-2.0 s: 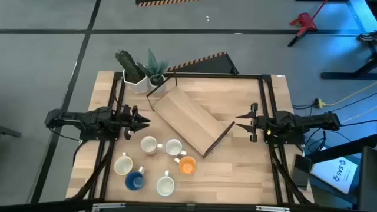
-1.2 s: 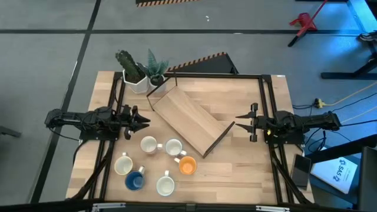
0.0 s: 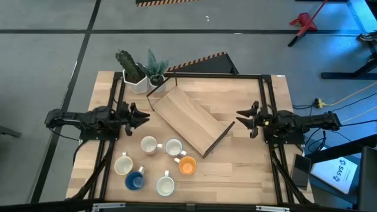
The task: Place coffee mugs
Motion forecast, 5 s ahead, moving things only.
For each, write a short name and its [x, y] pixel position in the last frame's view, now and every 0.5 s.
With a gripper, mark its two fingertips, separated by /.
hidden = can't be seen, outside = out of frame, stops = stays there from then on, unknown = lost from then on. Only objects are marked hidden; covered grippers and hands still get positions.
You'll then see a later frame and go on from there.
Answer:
white patterned mug: [150, 145] [150, 145] [150, 145] [150, 145] [150, 145] [150, 143] [152, 134] [166, 111] [175, 96] [176, 91] [176, 92]
robot's left gripper: [150, 115]/[150, 119] [138, 103]/[135, 105] [151, 113]/[151, 118] [149, 127]/[149, 132] [150, 133]/[150, 138] [147, 136]/[147, 139] [148, 127]/[148, 128] [164, 104]/[164, 104] [173, 88]/[174, 89] stops

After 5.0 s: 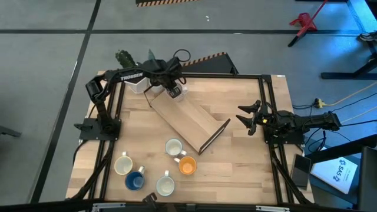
robot's left gripper: [173, 87]/[173, 87] [173, 89]/[173, 89] [172, 87]/[172, 87] [171, 85]/[173, 88] [171, 77]/[173, 81] [175, 85]/[175, 86] [173, 109]/[173, 109] [173, 101]/[173, 101] [170, 92]/[170, 92] [166, 103]/[166, 103] [170, 131]/[169, 135]

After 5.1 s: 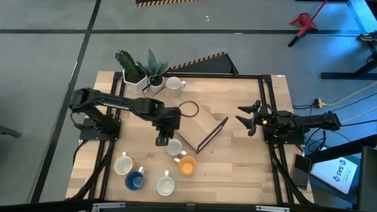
white mug with red pattern: [174, 148] [173, 148] [169, 135] [164, 113] [161, 101] stops
robot's left gripper: [171, 133]/[171, 138] [172, 135]/[171, 140] [165, 134]/[165, 135] [158, 102]/[158, 102] [155, 97]/[156, 98] [155, 99]/[156, 99] [153, 97]/[157, 99] [154, 97]/[157, 99] [157, 89]/[160, 92] [169, 112]/[169, 112] [163, 111]/[163, 111]

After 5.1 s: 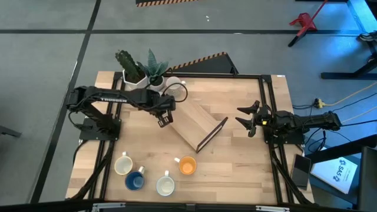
yellow-orange mug: [187, 165] [187, 165] [187, 165] [187, 165] [187, 165] [187, 165] [187, 165] [187, 165] [185, 165] [180, 159] [177, 146]
robot's left gripper: [162, 111]/[162, 111] [162, 107]/[162, 107] [170, 111]/[170, 112] [176, 118]/[176, 122] [182, 137]/[182, 141] [187, 149]/[186, 153] [187, 151]/[187, 155] [186, 153]/[186, 157] [184, 157]/[184, 161] [182, 154]/[182, 154] [174, 139]/[174, 140]

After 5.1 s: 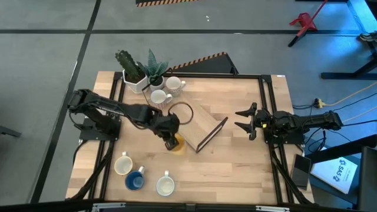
yellow-orange mug: [176, 144] [186, 122] [190, 111] [187, 110] [186, 109] [186, 107] [186, 105] [199, 95] [209, 92] [207, 90] [203, 89]
robot's left gripper: [174, 136]/[174, 136] [181, 114]/[182, 114] [183, 102]/[184, 102] [184, 102]/[184, 102] [184, 105]/[184, 105] [184, 105]/[184, 105] [188, 100]/[187, 102] [187, 100]/[187, 103] [189, 108]/[189, 111] [192, 115]/[192, 118] [192, 121]/[192, 123]
robot's right gripper: [234, 122]/[235, 113] [234, 122]/[235, 113] [234, 122]/[235, 113] [234, 122]/[235, 113] [234, 122]/[235, 113] [234, 122]/[235, 113] [234, 122]/[235, 113] [234, 122]/[235, 113] [237, 112]/[240, 104] [231, 101]/[235, 92] [216, 86]/[219, 77]

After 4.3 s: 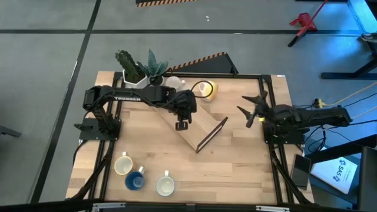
yellow-orange mug: [209, 91] [205, 90] [201, 89] [198, 88] [198, 88] [196, 85] [199, 83] [204, 83] [209, 83] [211, 87] [213, 91]
robot's left gripper: [191, 113]/[191, 116] [192, 118]/[192, 121] [192, 123]/[192, 125] [192, 123]/[192, 126] [192, 122]/[192, 124] stops
robot's right gripper: [237, 105]/[242, 96] [221, 92]/[224, 83] [209, 85]/[210, 77] [205, 84]/[205, 76] [205, 86]/[205, 79] [205, 86]/[204, 83] [205, 85]/[205, 85] [212, 90]/[212, 90] [220, 88]/[220, 88] stops

